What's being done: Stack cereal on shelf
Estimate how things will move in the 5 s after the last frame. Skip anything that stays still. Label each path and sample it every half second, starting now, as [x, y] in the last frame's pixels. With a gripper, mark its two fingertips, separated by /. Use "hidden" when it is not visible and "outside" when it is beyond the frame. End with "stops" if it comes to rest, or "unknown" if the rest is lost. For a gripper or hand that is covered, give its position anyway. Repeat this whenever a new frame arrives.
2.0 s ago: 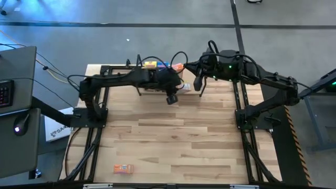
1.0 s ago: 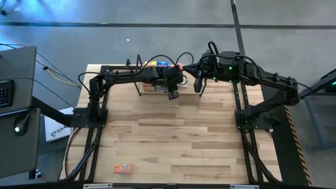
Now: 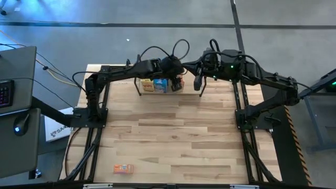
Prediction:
robot's left gripper: [178, 71]/[181, 78] [159, 65]/[161, 67] [136, 73]/[136, 73] [129, 64]/[129, 64] stops
robot's right gripper: [183, 64]/[183, 64] [194, 70]/[194, 70] [184, 95]/[184, 95] [178, 97]/[178, 97] [175, 92]/[175, 92] [173, 88]/[173, 88] [173, 87]/[173, 87] [177, 92]/[177, 92] [177, 86]/[177, 86] [179, 85]/[179, 85] [184, 63]/[184, 63]

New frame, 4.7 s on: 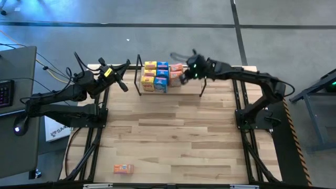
robot's left gripper: [129, 63]/[129, 63] [130, 64]/[130, 64] [132, 64]/[132, 64] [132, 64]/[132, 64] [132, 64]/[132, 64] [132, 64]/[132, 64] [132, 80]/[132, 80] [126, 90]/[126, 90] [127, 88]/[127, 88] [128, 92]/[128, 93] [121, 108]/[113, 116]
robot's right gripper: [183, 73]/[183, 73] [184, 64]/[184, 64] [183, 68]/[183, 68] [184, 68]/[184, 68] [184, 75]/[184, 75] [181, 77]/[181, 77] [190, 81]/[190, 81] [179, 98]/[179, 98] [180, 96]/[180, 96] stops

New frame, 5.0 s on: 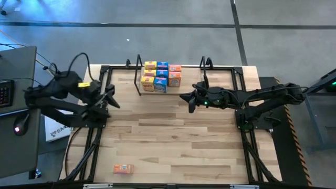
orange cereal box: [123, 169] [123, 169] [123, 169] [123, 169] [125, 164] [128, 152] [131, 140] [137, 119] [154, 103] [171, 94] [175, 89]
robot's left gripper: [121, 108]/[113, 116] [115, 136]/[105, 143] [118, 164]/[115, 174] [121, 165]/[119, 175] [121, 166]/[119, 177] [124, 164]/[123, 173] [125, 156]/[125, 161] [134, 117]/[134, 122] [150, 98]/[150, 103] [171, 91]/[170, 95] [175, 88]/[174, 92]
robot's right gripper: [180, 95]/[180, 95] [181, 96]/[181, 96] [182, 98]/[182, 98] [183, 99]/[183, 99] [184, 100]/[184, 100] [184, 100]/[184, 100] [184, 100]/[184, 100] [181, 94]/[182, 94] [184, 72]/[184, 72] [199, 65]/[199, 65] [199, 68]/[199, 68]

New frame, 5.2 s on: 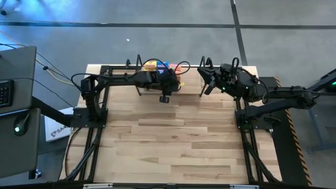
robot's left gripper: [174, 86]/[173, 90] [175, 84]/[174, 90] [175, 80]/[175, 87] [176, 78]/[175, 86] [175, 78]/[174, 85] [171, 73]/[172, 80] [146, 75]/[146, 75] [134, 74]/[134, 74] [133, 74]/[133, 74] [132, 84]/[132, 84] [131, 97]/[131, 97]
robot's right gripper: [198, 68]/[198, 68] [198, 69]/[198, 69] [198, 69]/[198, 69] [198, 69]/[198, 69] [198, 70]/[198, 70] [195, 71]/[195, 71] [185, 87]/[185, 87] [183, 88]/[183, 88] [182, 84]/[182, 84] [183, 83]/[183, 83] [185, 82]/[185, 82]

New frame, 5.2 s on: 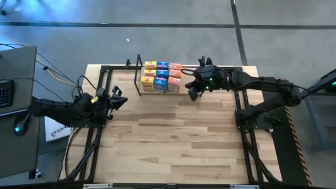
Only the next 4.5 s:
robot's left gripper: [128, 100]/[128, 100] [126, 99]/[126, 99] [127, 99]/[127, 99] [129, 101]/[129, 101] [133, 109]/[133, 109] stops
robot's right gripper: [185, 86]/[185, 86] [193, 97]/[193, 97] [208, 102]/[208, 102] [211, 102]/[211, 102] stops

